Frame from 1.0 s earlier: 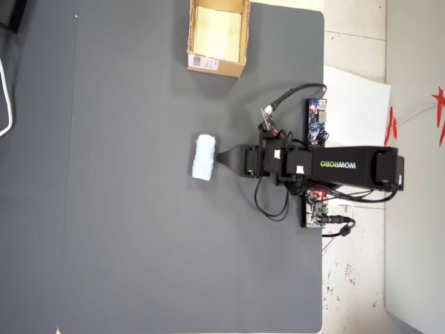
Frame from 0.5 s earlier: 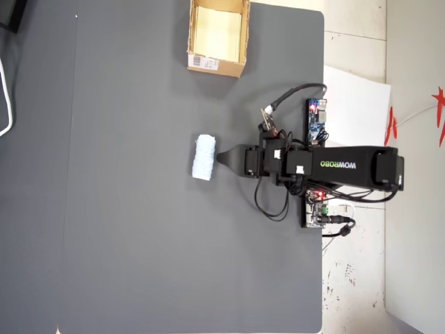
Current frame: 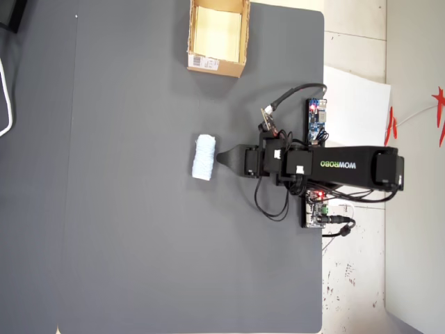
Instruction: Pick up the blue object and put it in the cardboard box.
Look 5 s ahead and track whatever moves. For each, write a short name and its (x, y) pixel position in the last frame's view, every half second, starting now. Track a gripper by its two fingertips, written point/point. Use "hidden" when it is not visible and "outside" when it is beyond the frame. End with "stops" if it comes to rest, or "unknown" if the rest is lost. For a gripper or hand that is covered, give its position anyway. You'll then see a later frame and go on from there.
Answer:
light blue spool of twine: (204, 157) (204, 157) (204, 157) (204, 157) (208, 158) (196, 148) (199, 117) (210, 68) (221, 29) stops
black robot gripper: (216, 158)/(219, 159) (218, 160)/(224, 161) (210, 160)/(225, 160) (195, 157)/(222, 159) (195, 157)/(216, 158) (184, 146)/(205, 150) (190, 111)/(207, 120) (206, 52)/(215, 77) (219, 8)/(222, 41) (225, 0)/(225, 32) (219, 53)/(220, 74)

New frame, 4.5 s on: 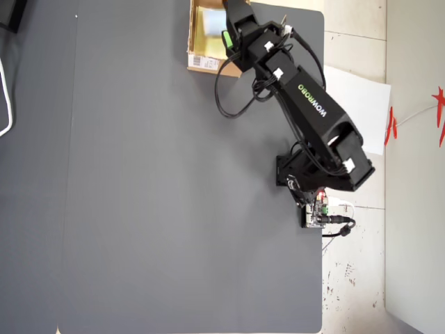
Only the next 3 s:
light blue spool of twine: (219, 23) (219, 26) (219, 29) stops
black robot gripper: (225, 0)/(225, 32) (219, 53)/(220, 74) (213, 105)/(216, 115) (210, 150)/(213, 151) (216, 160)/(218, 161) stops

